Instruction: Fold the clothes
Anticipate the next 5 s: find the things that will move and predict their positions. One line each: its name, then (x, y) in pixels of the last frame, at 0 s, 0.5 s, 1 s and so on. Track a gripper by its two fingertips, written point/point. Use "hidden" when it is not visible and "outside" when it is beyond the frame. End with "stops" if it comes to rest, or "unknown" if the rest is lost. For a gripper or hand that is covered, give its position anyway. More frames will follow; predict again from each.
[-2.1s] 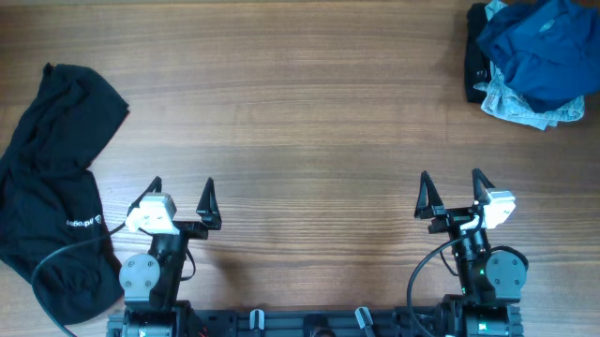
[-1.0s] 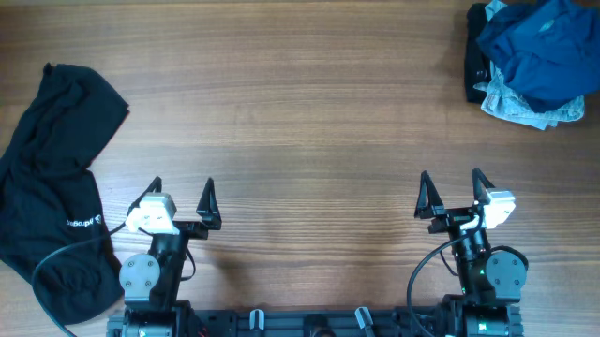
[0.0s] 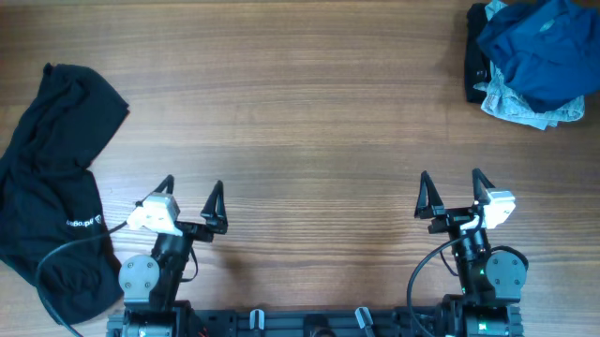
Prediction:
black shirt: (56, 195) (56, 195) (56, 195) (56, 195) (56, 195) (56, 195) (56, 195) (67, 181) (107, 151) (169, 125) (172, 128)
robot's left gripper: (172, 176)/(219, 182) (147, 156)/(195, 145) (103, 230)/(128, 186) (93, 259)/(121, 218) (82, 272)/(104, 228) (95, 266)/(116, 223) (101, 280)/(118, 236) (117, 262)/(117, 262) (210, 140)/(210, 140) (272, 131)/(307, 116) (156, 193)/(190, 160)

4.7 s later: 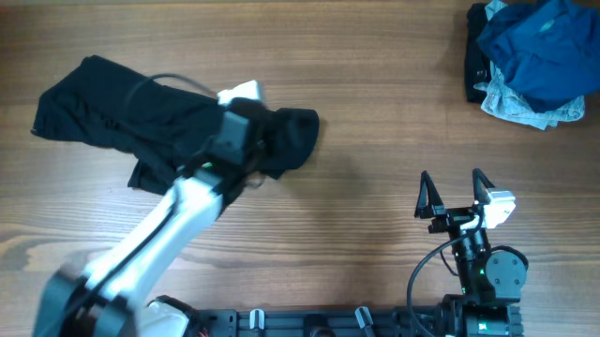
black shirt: (169, 125) (173, 130) (173, 130) (173, 130) (171, 131) (162, 137) (162, 142) (177, 141) (192, 140) stops
robot's left gripper: (258, 126)/(299, 116) (162, 192)/(192, 160) (191, 186)/(210, 167) (197, 195)/(210, 181) (198, 175)/(198, 175) (163, 130)/(164, 130) (165, 115)/(165, 115) (165, 33)/(166, 33) (224, 64)/(265, 51) (146, 144)/(190, 118) (92, 188)/(126, 147)
robot's right gripper: (426, 173)/(473, 169) (426, 173)/(473, 169) (426, 173)/(473, 169) (426, 173)/(473, 169) (426, 173)/(473, 169) (426, 173)/(473, 169) (428, 171)/(475, 167) (446, 164)/(444, 174) (419, 178)/(424, 176) (362, 118)/(385, 114) (236, 156)/(266, 149)

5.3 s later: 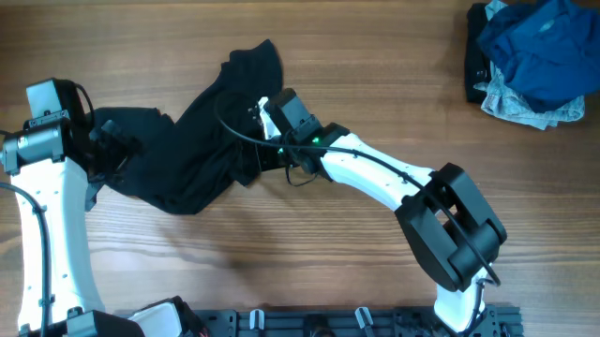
black shirt: (195, 140) (195, 140) (195, 140) (202, 132) (218, 122) (269, 113) (310, 127) (314, 134) (312, 134) (312, 139) (316, 148)
robot's left gripper: (94, 191)/(128, 150) (97, 191)/(131, 150) (97, 191)/(131, 150) (98, 193)/(132, 152) (138, 180)/(175, 146) (228, 173)/(271, 156) (245, 158)/(288, 145) (253, 161)/(294, 150) (241, 158)/(280, 142) (240, 157)/(279, 141) (256, 151)/(293, 134)
robot's right gripper: (232, 161)/(267, 154) (220, 176)/(256, 171) (233, 175)/(262, 179) (241, 174)/(243, 174) (317, 92)/(317, 92) (336, 76)/(336, 76) (354, 44)/(356, 44) (370, 104)/(399, 117) (332, 173)/(355, 186) (349, 172)/(349, 173) (382, 159)/(382, 159)

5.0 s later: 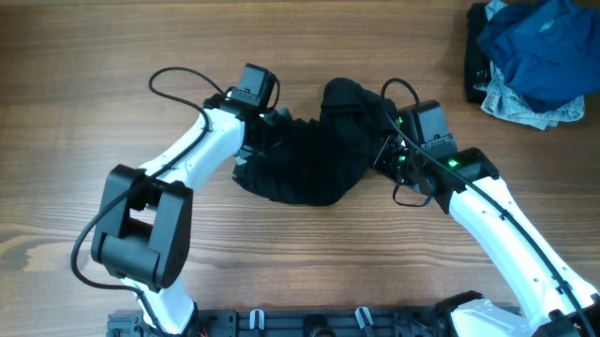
black shirt: (316, 148) (317, 148) (295, 141) (282, 142) (294, 153) (294, 154) (301, 151) (315, 150) stops
robot's left gripper: (253, 149)/(290, 133) (287, 162)/(292, 160) (202, 149)/(202, 149) (131, 147)/(141, 133) (142, 149)/(165, 128) (150, 150)/(186, 121) (173, 146)/(209, 119) (276, 128)/(311, 115) (297, 132)/(297, 132) (243, 111)/(243, 111) (186, 101)/(186, 101)
robot's right gripper: (382, 160)/(382, 160) (385, 154)/(386, 154) (390, 152)/(390, 152) (386, 176)/(386, 176) (371, 156)/(404, 163) (346, 150)/(364, 151) (410, 131)/(411, 131) (414, 125)/(452, 148) (384, 134)/(384, 135) (371, 138)/(381, 142) (367, 135)/(380, 139)

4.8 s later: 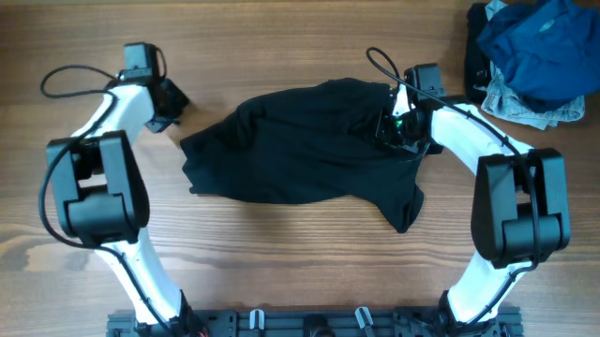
black shirt: (313, 148) (313, 148) (308, 148) (302, 149) (297, 149) (293, 147) (289, 146) (292, 142) (296, 150) stops
robot's left gripper: (174, 110)/(174, 110) (276, 136)/(276, 136) (217, 117)/(217, 117) (128, 117)/(128, 116) (243, 153)/(282, 137) (261, 160)/(269, 157) (281, 174)/(281, 174) (290, 209)/(290, 209) (276, 237)/(276, 236) (248, 187)/(291, 177) (240, 178)/(282, 166)
robot's right gripper: (368, 137)/(380, 142) (367, 134)/(379, 138) (363, 136)/(376, 141) (361, 100)/(386, 107) (354, 79)/(380, 82) (333, 102)/(334, 102) (335, 93)/(337, 93) (347, 78)/(348, 78) (383, 54)/(392, 55) (383, 106)/(415, 113) (374, 129)/(387, 131)

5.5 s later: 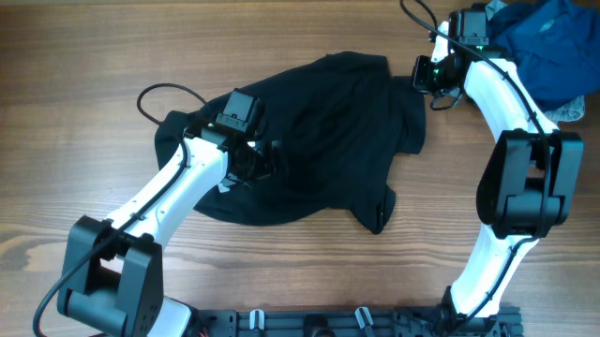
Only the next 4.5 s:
black shirt: (302, 144) (302, 144) (302, 144) (302, 144) (302, 144) (302, 144) (306, 145) (320, 147) stops
robot's left gripper: (240, 178)/(282, 166) (243, 171)/(285, 159) (244, 169)/(285, 157) (241, 173)/(283, 162) (237, 176)/(279, 164) (237, 176)/(279, 164) (232, 180)/(275, 168) (221, 188)/(263, 175) (218, 207)/(257, 185) (193, 217)/(218, 196)
robot's right gripper: (416, 82)/(421, 83) (408, 124)/(451, 140) (368, 220)/(395, 236) (384, 225)/(385, 225) (410, 193)/(435, 210) (383, 220)/(396, 229) (431, 200)/(431, 200) (421, 187)/(457, 207) (417, 183)/(453, 204) (416, 179)/(452, 200)

